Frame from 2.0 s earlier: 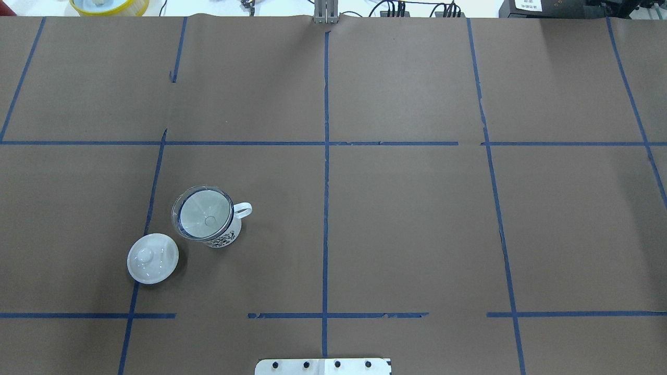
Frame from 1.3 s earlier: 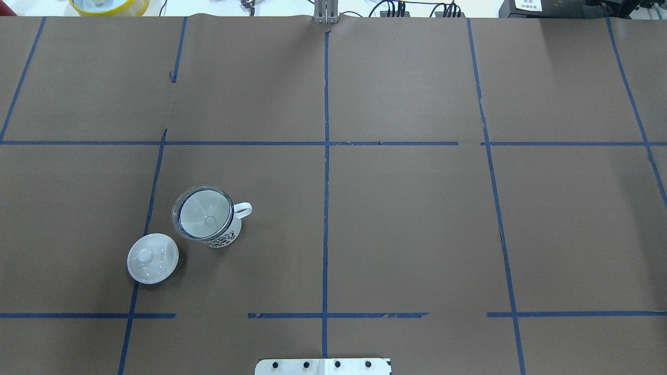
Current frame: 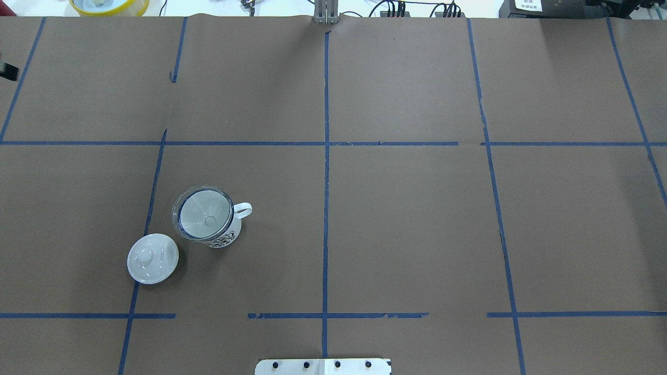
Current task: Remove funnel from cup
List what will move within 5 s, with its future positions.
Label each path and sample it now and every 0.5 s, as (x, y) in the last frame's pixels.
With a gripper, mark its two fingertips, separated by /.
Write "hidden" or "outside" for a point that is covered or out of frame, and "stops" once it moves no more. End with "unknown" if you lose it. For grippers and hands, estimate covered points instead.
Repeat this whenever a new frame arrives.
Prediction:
clear glass funnel: (202, 214) (202, 214) (202, 214) (202, 214) (202, 214) (202, 214) (202, 211) (193, 193) (173, 154) (197, 108) (221, 63)
robot's left gripper: outside/(8, 76) (114, 122)/(160, 119) (194, 175)/(238, 169) (211, 198)/(248, 193) (218, 203)/(243, 199) (221, 203)/(240, 201) (229, 203)/(233, 202) (214, 193)/(216, 193) (200, 133)/(202, 132) (214, 64)/(215, 62) (220, 40)/(221, 39)

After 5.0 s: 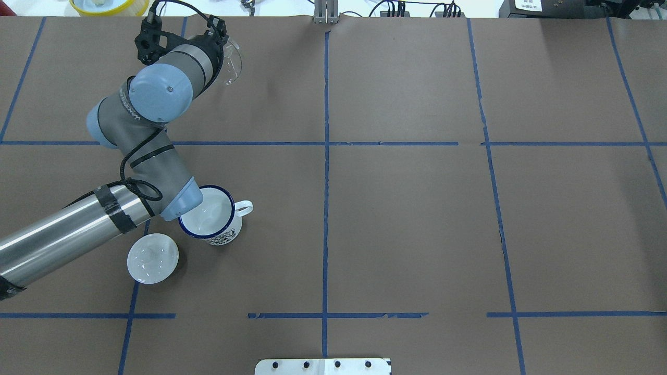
clear glass funnel: (221, 63) (225, 72) stops
robot's left gripper: (220, 40)/(221, 39) (224, 51)/(224, 50) (227, 61)/(230, 49) (222, 75)/(243, 46) (164, 112)/(205, 93) (97, 197)/(146, 190) (106, 254)/(150, 250) (118, 257)/(160, 255) (133, 253)/(168, 251) (131, 254)/(163, 252) (133, 254)/(160, 252)

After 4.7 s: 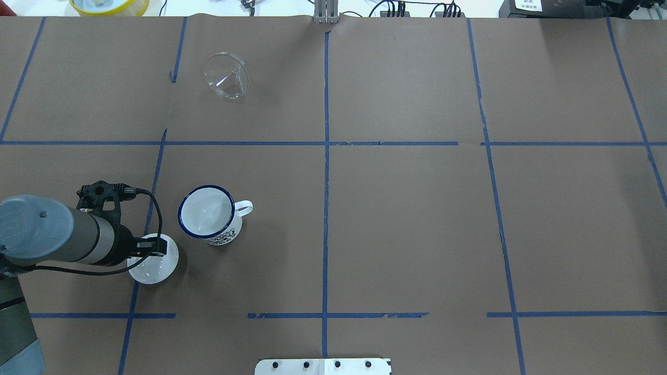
white lid with knob: (152, 258) (153, 258) (156, 247) (164, 212) (179, 191) (199, 202) (203, 211) stops
robot's left gripper: (131, 254)/(162, 252) (139, 254)/(156, 253) (128, 240)/(144, 239) (112, 200)/(132, 198) (167, 180)/(185, 177) (187, 195)/(204, 192) (191, 203)/(208, 201) stops

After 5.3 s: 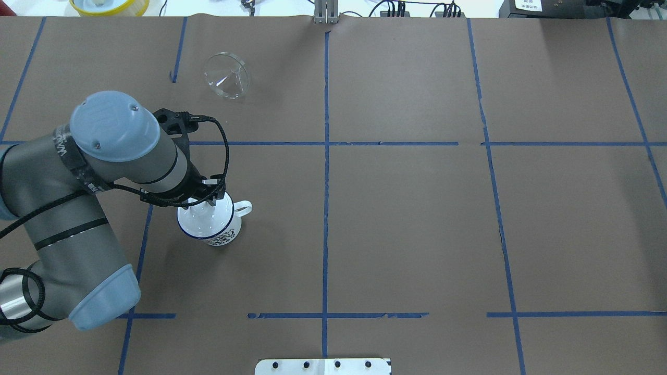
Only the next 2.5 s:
robot's left gripper: (189, 204)/(210, 202) (163, 188)/(209, 186) (41, 127)/(88, 139) outside outside outside

